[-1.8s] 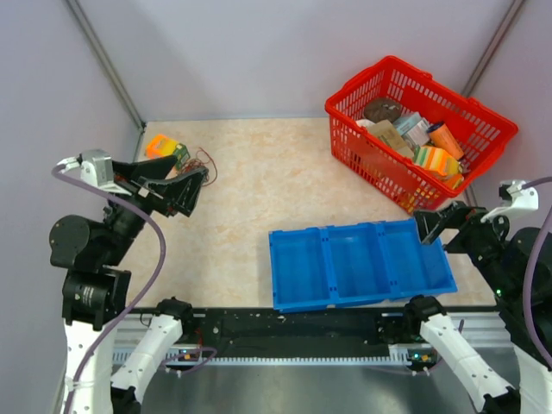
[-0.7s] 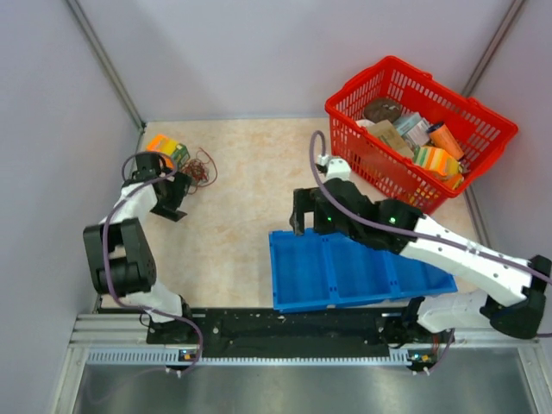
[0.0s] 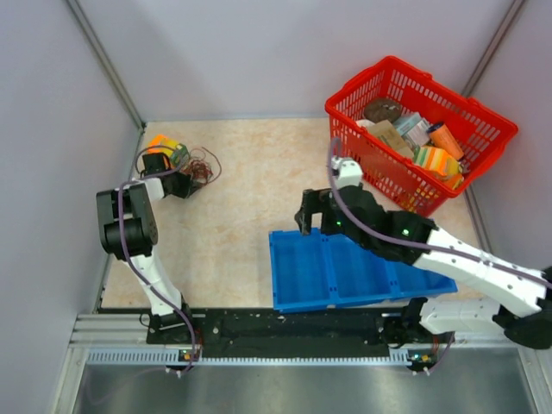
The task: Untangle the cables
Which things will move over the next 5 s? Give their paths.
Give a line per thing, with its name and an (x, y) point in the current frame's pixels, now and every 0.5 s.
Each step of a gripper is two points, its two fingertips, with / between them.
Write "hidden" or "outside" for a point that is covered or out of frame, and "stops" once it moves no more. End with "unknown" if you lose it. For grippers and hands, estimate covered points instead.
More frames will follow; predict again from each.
thin black cable: (198, 169) (221, 179) (244, 189) (249, 199) (251, 202) (232, 216) (231, 215) (234, 215) (232, 220) (235, 232) (252, 215)
thick red cable: (204, 167) (224, 179) (245, 190) (251, 201) (253, 204) (236, 215) (234, 214) (237, 216) (236, 222) (239, 238) (255, 220)
thin black cable: (198, 171) (220, 181) (243, 190) (248, 200) (250, 203) (230, 217) (230, 216) (233, 217) (231, 222) (234, 234) (251, 217)
thin red cable: (200, 171) (222, 179) (244, 187) (250, 198) (251, 200) (235, 215) (233, 214) (236, 215) (234, 221) (236, 232) (253, 215)
robot's left gripper: (201, 184)/(201, 184) (224, 189)/(224, 189) (243, 194)/(243, 194) (247, 199)/(247, 199) (249, 202)/(249, 202) (232, 204)/(233, 204) (237, 206)/(237, 206) (239, 206)/(239, 205) (239, 205)/(239, 205) (223, 207)/(235, 198) (223, 226)/(236, 216)
robot's right gripper: (297, 216)/(329, 209) (262, 207)/(287, 203) (248, 192)/(262, 193) (254, 196)/(265, 196) (267, 191)/(267, 191) (274, 181)/(276, 180) (235, 226)/(246, 217) (236, 226)/(249, 214) (227, 224)/(235, 215) (239, 209)/(239, 209) (238, 189)/(238, 189)

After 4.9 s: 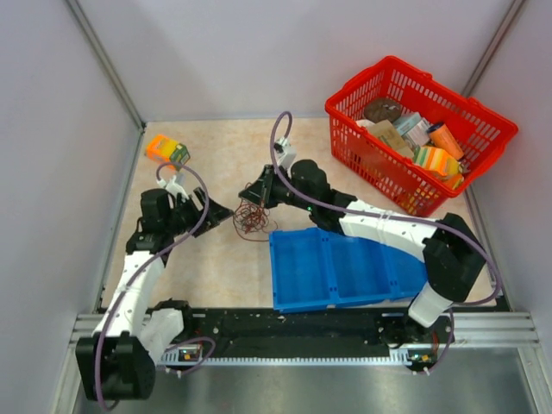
thin black cable: (250, 217) (262, 203) (260, 196) (258, 189) (245, 186) (225, 184) (212, 182) (212, 181) (219, 178) (233, 173) (244, 164)
thick red cable: (253, 223) (269, 200) (272, 187) (275, 174) (270, 187) (260, 219) (249, 238) (241, 243) (244, 243) (254, 238) (257, 232)
thin black cable: (249, 219) (262, 203) (266, 195) (270, 187) (265, 199) (255, 226) (243, 241) (236, 243) (240, 241) (250, 235) (254, 230)
thin red cable: (251, 216) (265, 202) (268, 193) (272, 185) (266, 196) (254, 223) (241, 238) (236, 240) (239, 238) (250, 232) (254, 228)
robot's left gripper: (219, 221)/(232, 212) (244, 221)/(253, 212) (227, 219)/(229, 215) (218, 215)/(218, 215) (173, 156)/(173, 156) (158, 83)/(158, 83) (153, 57)/(153, 57) (156, 65)/(156, 65) (173, 133)/(173, 133) (201, 168)/(201, 168) (200, 172)/(211, 161)
robot's right gripper: (240, 194)/(240, 194) (223, 182)/(223, 182) (236, 130)/(236, 130) (262, 104)/(262, 104) (278, 149)/(278, 149) (282, 180)/(282, 180) (273, 190)/(293, 183) (210, 224)/(225, 203) (214, 141)/(214, 141) (224, 82)/(224, 82) (227, 129)/(227, 129)

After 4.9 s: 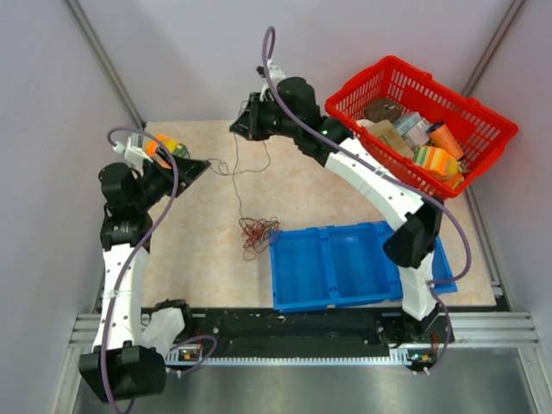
thin black cable: (243, 166) (246, 151) (248, 136) (274, 134) (329, 132) (342, 160) (372, 216) (405, 254) (375, 257) (358, 255) (357, 262)
thick red cable: (259, 235) (249, 207) (239, 179) (217, 188) (194, 213) (187, 223) stops
thin black cable: (255, 233) (248, 208) (240, 183) (219, 184) (199, 203) (196, 214) stops
thin red cable: (255, 231) (248, 205) (240, 179) (219, 180) (197, 200) (192, 209) stops
robot's left gripper: (200, 170)/(208, 162) (227, 187)/(237, 173) (237, 187)/(248, 174) (216, 183)/(216, 183) (199, 210)/(199, 208) (188, 201)/(197, 185) (211, 186)/(224, 178) (217, 189)/(229, 182) stops
robot's right gripper: (229, 128)/(229, 128) (216, 82)/(216, 82) (205, 86)/(205, 86) (204, 89)/(204, 89) (296, 31)/(296, 31) (292, 83)/(292, 83) (384, 171)/(384, 171) (407, 192)/(407, 192) (374, 234)/(374, 234) (381, 198)/(381, 198) (360, 235)/(361, 235)

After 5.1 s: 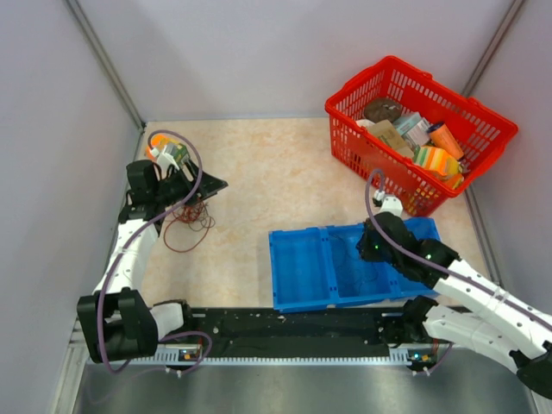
thick red cable: (186, 224) (186, 224) (186, 224) (186, 224) (186, 224) (186, 224) (186, 226) (185, 227) (196, 224) (209, 221) (219, 201)
thin black cable: (197, 216) (197, 216) (197, 216) (197, 216) (197, 216) (197, 216) (197, 218) (197, 219) (203, 215) (211, 210) (225, 202)
thin red cable: (191, 211) (191, 211) (191, 211) (191, 211) (191, 211) (191, 211) (191, 213) (191, 214) (196, 213) (202, 211) (218, 204)
robot's left gripper: (216, 190)/(226, 183) (218, 192)/(227, 184) (219, 192)/(227, 184) (213, 197)/(224, 188) (180, 206)/(190, 190) (188, 195)/(200, 186) (190, 204)/(204, 196) (196, 210)/(200, 207) (198, 210)/(203, 207) (209, 208)/(209, 208) (214, 155)/(214, 155)
robot's right gripper: (358, 245)/(358, 245) (349, 251)/(371, 251) (345, 251)/(362, 252) (349, 268)/(361, 268) (282, 181)/(300, 179) (236, 184)/(250, 176) (247, 190)/(260, 181) (248, 190)/(261, 181) (250, 188)/(262, 179) (249, 189)/(261, 180) (239, 195)/(252, 187)

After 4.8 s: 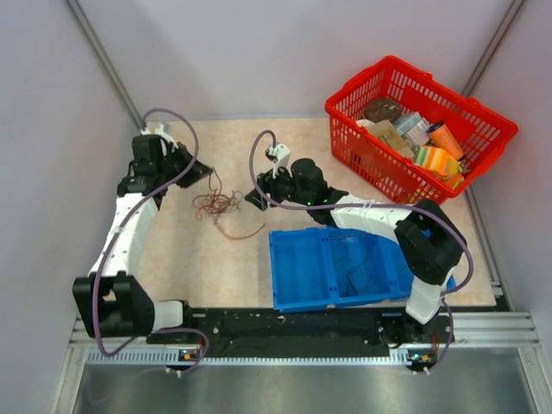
thick red cable: (221, 209) (214, 184) (208, 160) (206, 160) (224, 169) (230, 181) (248, 177) (268, 197) (294, 233) (316, 244) (305, 259)
thin black cable: (223, 203) (228, 201) (232, 199) stops
thin red cable: (212, 204) (229, 203) (245, 201) (253, 199) stops
robot's left gripper: (212, 170)/(212, 170) (227, 146)/(227, 146) (189, 88)/(189, 88) (186, 94)/(186, 94) (209, 123)/(209, 123) (216, 129)/(216, 129) (219, 130)/(219, 130) (212, 145)/(223, 137) (210, 169)/(222, 166) (217, 186)/(229, 184) (224, 193)/(236, 191)
robot's right gripper: (245, 197)/(257, 188) (230, 188)/(242, 181) (242, 184)/(255, 182) (254, 185)/(274, 179) (248, 184)/(260, 161) (228, 180)/(242, 161) (231, 168)/(231, 167) (288, 169)/(288, 168) (301, 229)/(301, 229) (341, 235)/(342, 235) (310, 248)/(310, 248)

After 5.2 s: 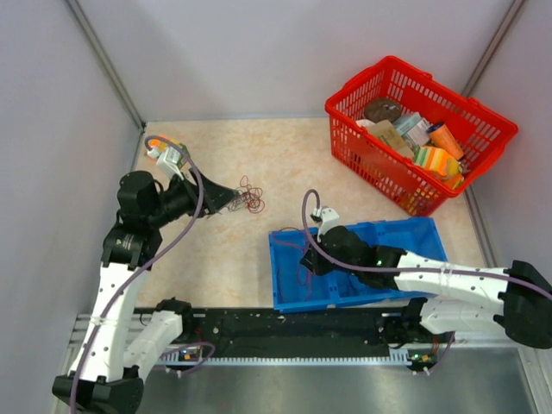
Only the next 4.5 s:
thin black cable: (235, 199) (235, 199) (235, 199) (235, 199) (235, 199) (230, 197) (236, 187) (216, 172) (209, 181) (209, 190)
thin red cable: (253, 198) (253, 198) (253, 198) (253, 198) (251, 199) (246, 204) (242, 199) (238, 178) (220, 202) (218, 216)
robot's left gripper: (226, 195)/(238, 192) (230, 200)/(243, 194) (226, 203)/(239, 197) (221, 191)/(237, 183) (231, 197)/(231, 197) (222, 173)/(222, 173) (229, 165)/(229, 165) (153, 134)/(153, 134) (165, 133)/(165, 133) (171, 138)/(171, 138)
robot's right gripper: (301, 260)/(302, 260) (301, 263)/(306, 263) (293, 227)/(310, 223) (249, 187)/(265, 183) (252, 195)/(268, 191) (246, 197)/(260, 191) (238, 197)/(245, 194) (264, 194)/(264, 194) (265, 193)/(265, 193) (253, 204)/(265, 193)

